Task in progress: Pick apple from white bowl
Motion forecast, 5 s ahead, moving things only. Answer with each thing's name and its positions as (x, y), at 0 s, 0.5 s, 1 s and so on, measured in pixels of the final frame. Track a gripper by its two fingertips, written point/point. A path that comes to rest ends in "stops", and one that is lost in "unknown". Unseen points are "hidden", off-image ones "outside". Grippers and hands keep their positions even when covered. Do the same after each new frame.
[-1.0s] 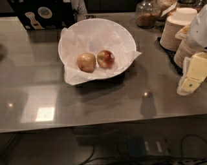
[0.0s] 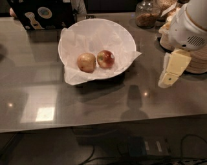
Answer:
robot gripper: (163, 85)/(160, 31) (147, 80)/(144, 28) (141, 77)/(138, 26) (134, 71)/(132, 26) (127, 66)/(125, 25) (121, 61)/(120, 27) (117, 58)/(116, 31) (114, 60)/(112, 34) (111, 63)/(108, 37) (109, 67)/(105, 41) (108, 71)/(103, 44)

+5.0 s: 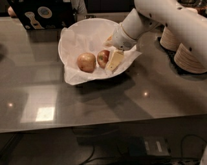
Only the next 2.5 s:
red apple: (106, 59) (106, 59) (106, 59) (106, 59) (106, 60) (110, 52)
robot gripper: (108, 71)/(103, 44) (106, 72)/(102, 48) (104, 71)/(102, 49) (102, 70)/(102, 50) (103, 70)/(102, 51) (106, 63)/(105, 43)

